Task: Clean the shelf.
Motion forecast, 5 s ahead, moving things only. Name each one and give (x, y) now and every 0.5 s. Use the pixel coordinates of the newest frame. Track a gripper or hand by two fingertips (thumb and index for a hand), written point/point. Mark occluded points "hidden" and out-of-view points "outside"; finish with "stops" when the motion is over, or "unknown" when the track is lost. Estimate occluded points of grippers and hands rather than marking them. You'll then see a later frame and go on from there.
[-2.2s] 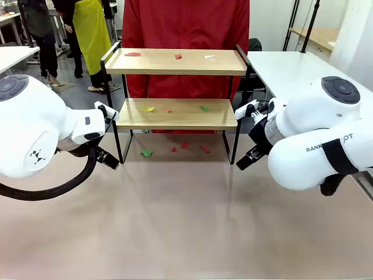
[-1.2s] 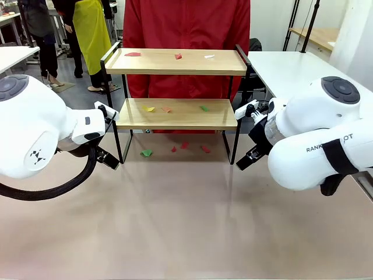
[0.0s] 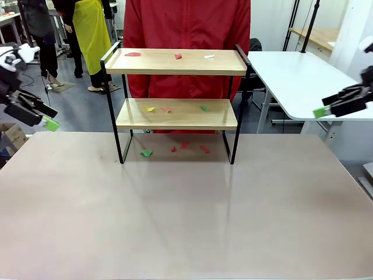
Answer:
robot's left gripper: (57, 129)/(57, 115) (50, 128)/(55, 113) (52, 127)/(57, 113) (48, 117)/(52, 107) (45, 112)/(51, 103) stops
robot's right gripper: (326, 103)/(318, 113) (346, 98)/(342, 108) (344, 101)/(341, 109) (346, 99)/(343, 107) (344, 96)/(344, 104) (349, 98)/(348, 105) stops

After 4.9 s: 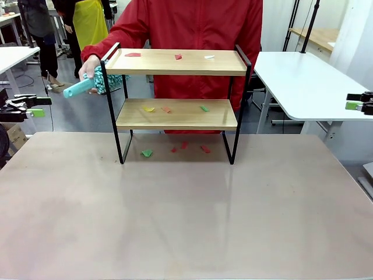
turquoise microfiber duster: (98, 82) (94, 78) (91, 73) (91, 72) (91, 72) (89, 72) (89, 71) (88, 71) (87, 70) (85, 70) (84, 70)
hand on the left: (91, 77)/(83, 82) (88, 76)/(80, 82) (84, 73)/(76, 79) (83, 73)/(76, 79) (83, 73)/(76, 79) (82, 73)/(75, 79) (81, 72)/(74, 79) (81, 72)/(74, 78) (79, 72)/(72, 78) (78, 72)/(71, 77) (76, 71)/(70, 78)
robot's left gripper: (45, 114)/(52, 101) (43, 109)/(50, 97) (26, 64)/(26, 58) (33, 49)/(23, 50) (62, 68)/(42, 68) (68, 72)/(48, 71) (80, 80)/(59, 77) (83, 85)/(59, 80) (80, 89)/(64, 86) (78, 91)/(65, 89) (69, 90)/(65, 89)

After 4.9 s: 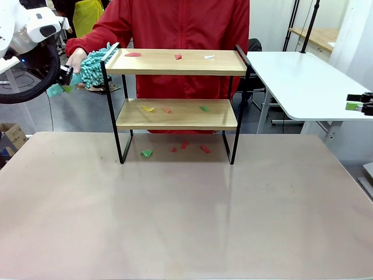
turquoise microfiber duster: (84, 70) (83, 71) (82, 71) (75, 69) (59, 71) (49, 100) (38, 129) (32, 148) (34, 152) (35, 156) (35, 156)
hand on the left: (76, 72)/(69, 76) (73, 67)/(71, 87) outside outside outside outside outside outside outside outside outside
robot's left gripper: (70, 90)/(66, 89) (68, 90)/(65, 90) (69, 91)/(65, 90) (68, 91)/(64, 90) (21, 74)/(17, 72) outside outside outside stops

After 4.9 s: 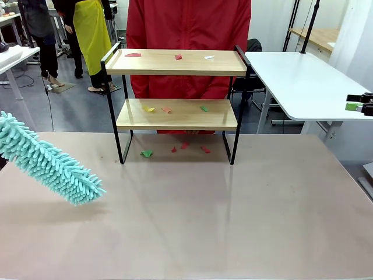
turquoise microfiber duster: (35, 156) (35, 156) (35, 156) (47, 159) (108, 174) (153, 169) (157, 168) (168, 169) (177, 173) (186, 167) (202, 157)
robot's left gripper: outside outside outside outside (22, 153)/(26, 150) (85, 177)/(86, 174) (89, 180)/(90, 177) (117, 181)/(116, 178) (137, 197)/(134, 194) (159, 189)/(156, 187) (190, 180)/(186, 180)

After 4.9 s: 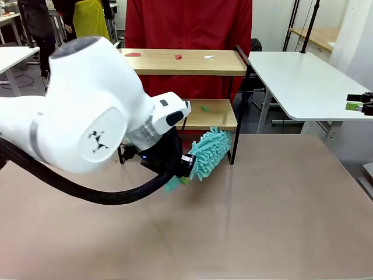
turquoise microfiber duster: (200, 158) (207, 155) (207, 146) (210, 148) (213, 149) (214, 151) (202, 152) (178, 150) (153, 148) (134, 146) (132, 143)
robot's left gripper: (185, 181)/(181, 181) (203, 174)/(199, 174) (207, 163)/(203, 163) (221, 163)/(217, 164) (226, 175)/(222, 175) (225, 176)/(221, 177) (211, 178)/(207, 179) (184, 174)/(180, 175) (151, 169)/(148, 170) (126, 167)/(122, 167) (126, 161)/(122, 161)

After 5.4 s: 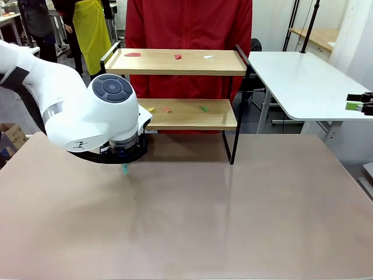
turquoise microfiber duster: (135, 143) (141, 148) (143, 151) (140, 149) (137, 150) (138, 158) (89, 153) (44, 149) (34, 150) stops
robot's left gripper: (127, 162)/(123, 162) (138, 169)/(134, 168) (140, 178)/(137, 177) (137, 170)/(135, 169) (103, 162)/(102, 161) (88, 168)/(88, 166) (33, 143)/(34, 140) outside outside outside outside

